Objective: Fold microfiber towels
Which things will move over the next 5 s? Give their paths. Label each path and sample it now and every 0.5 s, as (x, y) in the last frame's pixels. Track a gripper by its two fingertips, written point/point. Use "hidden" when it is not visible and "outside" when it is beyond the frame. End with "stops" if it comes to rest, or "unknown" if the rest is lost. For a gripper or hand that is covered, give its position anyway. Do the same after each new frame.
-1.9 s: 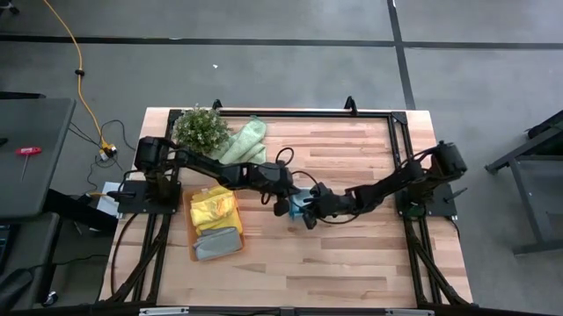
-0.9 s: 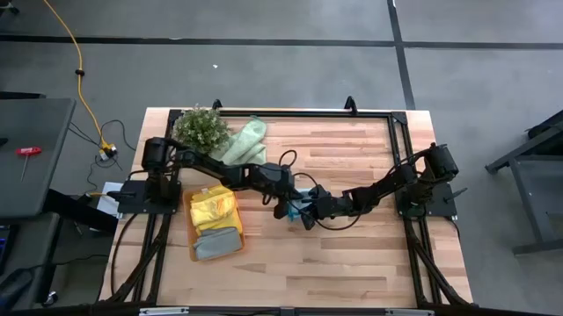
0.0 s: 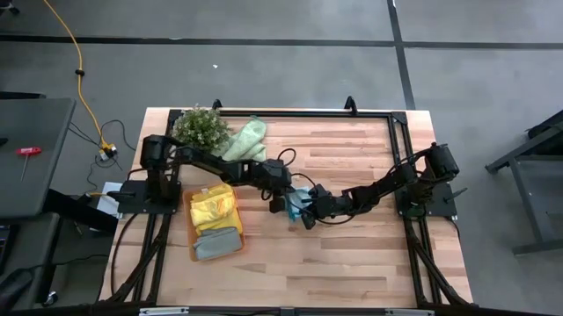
blue towel: (300, 205) (301, 205) (302, 205) (302, 205) (302, 205) (302, 205) (302, 204) (304, 204) (289, 185) (216, 183) (212, 191)
robot's left gripper: (295, 192)/(295, 192) (275, 174)/(275, 174) (273, 184)/(273, 184) (290, 208)/(290, 208) (291, 204)/(288, 209) (294, 207)/(284, 214) (299, 203)/(288, 210) (297, 203)/(296, 204) (285, 185)/(284, 187) (213, 184)/(213, 185) (198, 192)/(198, 193)
robot's right gripper: (301, 213)/(301, 213) (298, 209)/(298, 209) (311, 202)/(314, 200) (318, 196)/(324, 192) (328, 184)/(335, 180) (335, 175)/(341, 173) stops

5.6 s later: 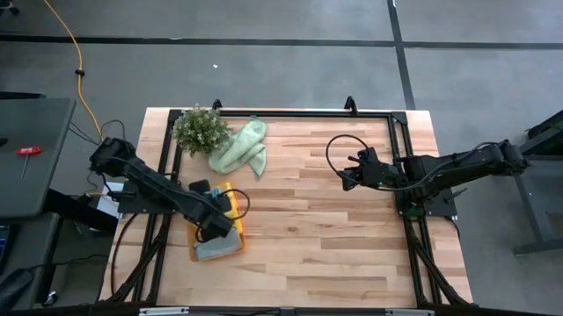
orange basket: (214, 223) (214, 223) (214, 223) (216, 222) (226, 218) (228, 221) (228, 221) (228, 221) (222, 221) (209, 222) (204, 222)
gray towel: (217, 243) (217, 243) (217, 243) (221, 242) (235, 238) (238, 240) (238, 240) (238, 240) (229, 240) (208, 242) (201, 243)
robot's left gripper: (209, 205)/(210, 212) (213, 196)/(215, 211) (257, 168)/(258, 183) (260, 170)/(254, 181) (264, 162)/(259, 171) (272, 164)/(269, 174) (288, 177)/(292, 187) (282, 186)/(286, 196) (279, 200)/(280, 210) (252, 218)/(251, 229) (266, 187)/(265, 198)

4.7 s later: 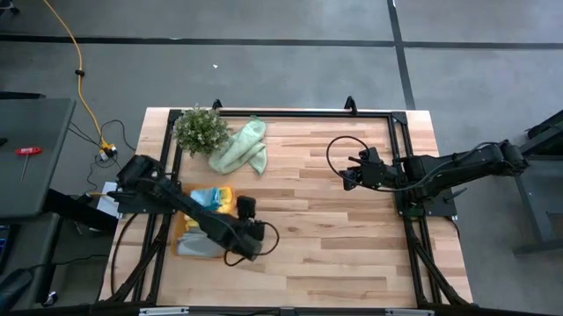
light green towel: (242, 148) (242, 148) (242, 148) (251, 153) (284, 160) (331, 167) (329, 175) stops
robot's left gripper: (255, 214)/(254, 225) (264, 174)/(262, 184) (262, 167)/(257, 176) (266, 164)/(261, 171) (302, 153)/(302, 154) (305, 135)/(305, 135) (298, 193)/(298, 193) (292, 198)/(292, 198) (276, 172)/(276, 172) (284, 168)/(284, 168) (285, 168)/(285, 168)
robot's right gripper: (339, 172)/(346, 169) (339, 173)/(346, 170) (340, 174)/(347, 171) (340, 174)/(348, 172) (341, 174)/(348, 171) (346, 163)/(352, 159) (343, 174)/(348, 169) (348, 185)/(354, 178) (346, 177)/(351, 169) (341, 167)/(346, 161) (338, 168)/(343, 162)

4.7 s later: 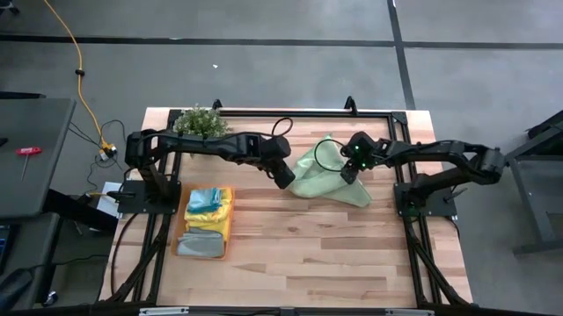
robot's right gripper: (342, 170)/(347, 164) (340, 167)/(342, 163) (341, 163)/(341, 162) (343, 164)/(348, 160) (337, 167)/(342, 162) (340, 165)/(341, 164) (338, 168)/(341, 165) (341, 173)/(345, 171) (338, 175)/(342, 173) (333, 162)/(336, 160) (340, 170)/(344, 166)

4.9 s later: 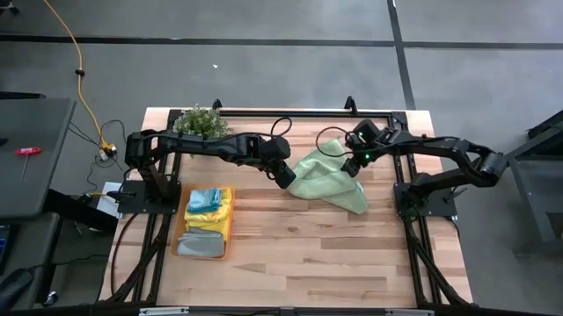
light green towel: (327, 177) (327, 177) (327, 177) (327, 177) (327, 177) (327, 177) (327, 177) (327, 172) (320, 142) (304, 101) (257, 117)
robot's left gripper: (285, 167)/(285, 167) (285, 167)/(285, 167) (285, 167)/(285, 167) (285, 167)/(285, 167) (285, 167)/(285, 167) (285, 167)/(285, 167) (285, 167)/(285, 167) (280, 151)/(280, 151) (275, 107)/(275, 107) (252, 56)/(252, 56) (254, 82)/(254, 82)
robot's right gripper: (340, 170)/(344, 166) (341, 172)/(345, 168) (342, 173)/(347, 170) (343, 173)/(347, 170) (344, 173)/(347, 170) (342, 175)/(345, 172) (345, 172)/(346, 171) (343, 153)/(343, 153) (352, 115)/(352, 115) (365, 80)/(365, 80) (370, 86)/(370, 86)

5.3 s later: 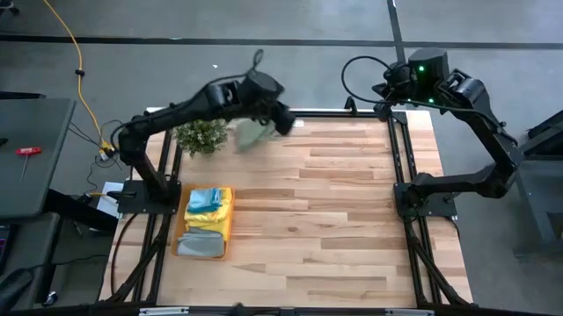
light green towel: (259, 132) (287, 157) (287, 157) (287, 157) (287, 157) (289, 157) (291, 156) (292, 155) (292, 155) (292, 155) (295, 151)
robot's left gripper: (286, 107)/(286, 107) (299, 127)/(299, 127) (266, 119)/(266, 119) (263, 130)/(263, 130) (266, 128)/(266, 128) (264, 123)/(264, 123) (265, 126)/(265, 126) (266, 127)/(266, 127) (266, 127)/(266, 127) (266, 127)/(266, 127) (267, 112)/(267, 112)
robot's right gripper: (372, 89)/(372, 89) (372, 94)/(372, 94) (345, 139)/(345, 139) (316, 171)/(319, 166) (299, 177)/(305, 170) (311, 171)/(318, 165) (337, 170)/(339, 162) (327, 173)/(332, 170) (320, 177)/(326, 174) (324, 174)/(324, 173) (337, 149)/(337, 149)

